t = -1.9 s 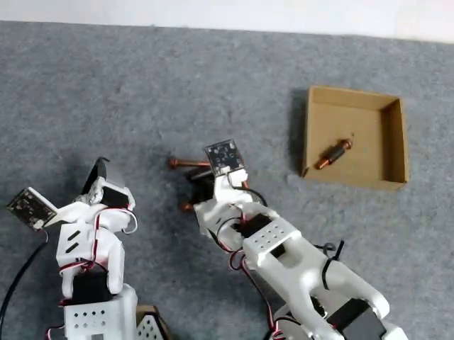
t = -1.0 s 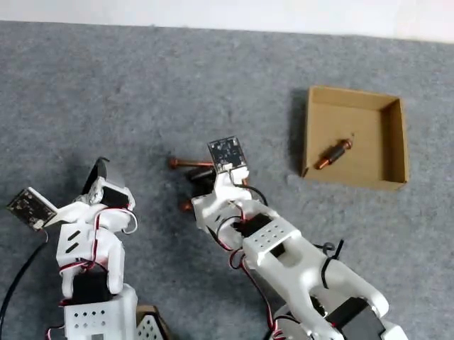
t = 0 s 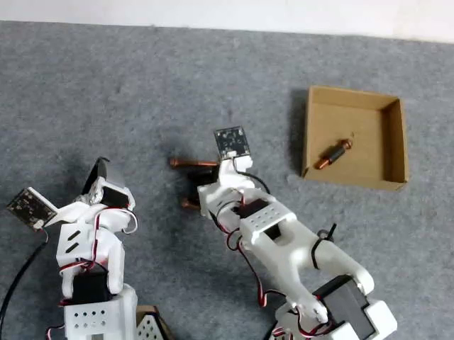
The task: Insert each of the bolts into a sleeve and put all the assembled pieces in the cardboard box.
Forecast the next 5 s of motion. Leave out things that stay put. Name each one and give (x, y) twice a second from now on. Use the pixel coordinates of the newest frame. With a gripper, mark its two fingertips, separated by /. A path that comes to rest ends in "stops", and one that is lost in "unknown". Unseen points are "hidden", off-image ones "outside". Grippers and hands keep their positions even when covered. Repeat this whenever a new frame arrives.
right gripper: (202, 183)/(217, 175) (202, 183)/(216, 175) (199, 183)/(212, 176) (199, 183)/(211, 176) (199, 183)/(211, 176) (201, 183)/(211, 176) (228, 180)/(240, 175) (265, 208)/(277, 203) (264, 210)/(276, 206) (264, 213)/(276, 209) (263, 215)/(275, 211)

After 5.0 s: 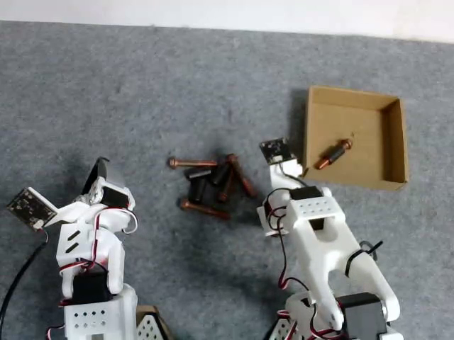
left gripper: (99, 159)/(107, 160) (99, 159)/(107, 160) (99, 159)/(107, 160) (99, 159)/(107, 160) (99, 159)/(107, 160) (99, 159)/(107, 160) (99, 159)/(107, 160) (105, 160)/(112, 161) (131, 162)/(138, 164) (159, 161)/(165, 166) (179, 162)/(192, 172)
right gripper: (263, 215)/(275, 211) (263, 216)/(275, 212) (264, 217)/(276, 213) (262, 218)/(274, 214) (261, 219)/(273, 215) (259, 220)/(271, 215) (262, 217)/(274, 213) (268, 213)/(280, 209) (277, 207)/(290, 204) (278, 203)/(293, 200) (277, 200)/(293, 197)

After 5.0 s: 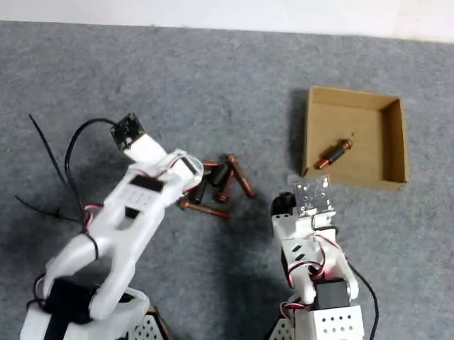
black sleeve: (286, 201) (286, 201) (286, 201) (286, 201) (286, 201) (286, 201) (286, 201) (284, 199) (272, 196) (244, 199) (221, 203)
copper bolt: (192, 163) (192, 162) (192, 161) (192, 161) (185, 170) (184, 170) (169, 172) (163, 168) (163, 164) (179, 165) (192, 165)
black sleeve: (199, 173) (199, 173) (199, 173) (199, 173) (184, 187) (183, 187) (177, 191) (177, 191) (177, 191) hidden hidden
black sleeve: (197, 190) (197, 190) (197, 190) (197, 190) (190, 204) stops
copper bolt: (204, 209) (204, 209) (204, 209) (204, 209) (202, 231) stops
left gripper: (179, 162)/(192, 172) (179, 160)/(189, 171) (179, 157)/(186, 171) (178, 157)/(184, 169) (177, 159)/(179, 169) (177, 159)/(178, 169) (162, 159)/(167, 165) (154, 156)/(163, 156) (153, 153)/(163, 152) (168, 154)/(179, 153) (181, 155)/(193, 154)
right gripper: (277, 200)/(293, 197) (277, 200)/(293, 197) (277, 200)/(293, 197) (277, 200)/(293, 197) (277, 200)/(293, 197) (277, 200)/(293, 197) (277, 200)/(293, 197) (276, 197)/(291, 194) (262, 192)/(278, 188) (234, 195)/(248, 189) (211, 198)/(224, 189)

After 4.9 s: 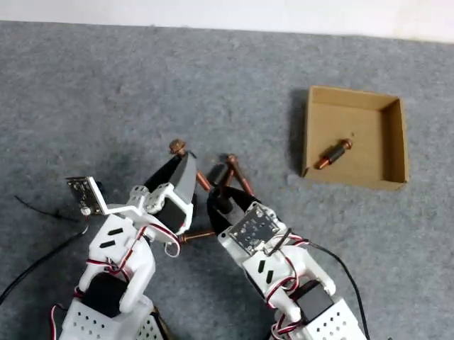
black sleeve: (222, 203) (219, 203) (216, 203) (218, 202) (221, 201) (221, 201) (224, 201) (228, 198) (232, 195) (238, 191) (262, 172)
copper bolt: (192, 165) (195, 166) (199, 168) (198, 170) (197, 174) (203, 179) (212, 186) (219, 188) (227, 189) (236, 189) (262, 171)
left gripper: (180, 154)/(192, 154) (183, 157)/(196, 155) (187, 159)/(199, 157) (185, 160)/(198, 159) (185, 162)/(197, 161) (190, 168)/(202, 167) (196, 176)/(210, 173) (193, 177)/(216, 171) (190, 177)/(221, 169) (167, 165)/(189, 155) (146, 154)/(156, 153)
right gripper: (211, 198)/(225, 189) (208, 198)/(222, 190) (205, 198)/(219, 191) (207, 198)/(222, 189) (209, 197)/(224, 187) (210, 198)/(225, 188) (212, 197)/(227, 187) (216, 196)/(231, 185) (219, 195)/(234, 182) (228, 192)/(241, 178) (253, 169)/(271, 161)

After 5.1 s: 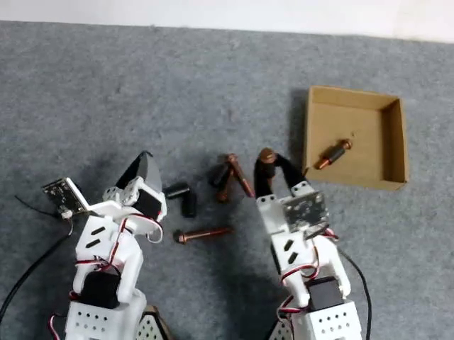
black sleeve: (267, 168) (304, 162) hidden hidden hidden (352, 155) stops
copper bolt: (267, 166) (304, 161) hidden hidden hidden (349, 158) stops
left gripper: (143, 153)/(150, 154) (143, 155)/(151, 156) (143, 155)/(151, 156) (143, 155)/(151, 156) (144, 156)/(152, 157) (133, 155)/(140, 156) (113, 155)/(121, 156) (97, 157)/(105, 157) (91, 157)/(99, 158) stops
right gripper: (259, 164)/(277, 157) (294, 158)/(314, 156) (318, 158)/(336, 159) (342, 157)/(359, 162) (337, 151)/(360, 155) (268, 161)/(298, 154) (199, 190)/(224, 171) (178, 203)/(201, 187) (176, 207)/(199, 195) (179, 206)/(201, 197) (182, 206)/(203, 199)

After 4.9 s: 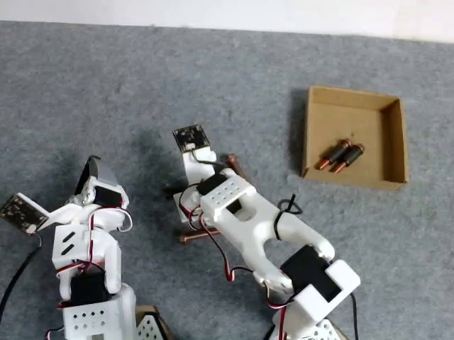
black sleeve: hidden hidden hidden hidden (227, 167) (268, 179) (283, 183) (288, 183) (289, 179) stops
left gripper: (91, 157)/(99, 158) (91, 157)/(99, 158) (91, 157)/(99, 158) (91, 157)/(99, 158) (92, 157)/(100, 157) (142, 152)/(150, 153) (166, 165)/(173, 166) (183, 188)/(189, 192) (187, 208)/(194, 214) (184, 215)/(183, 224) (185, 227)/(175, 235)
right gripper: (182, 206)/(204, 198) (182, 206)/(201, 200) (182, 206)/(198, 201) (190, 198)/(204, 193) (219, 174)/(233, 168) (261, 186)/(276, 182) (275, 189)/(291, 186) (279, 188)/(296, 186) (279, 183)/(297, 180) stops

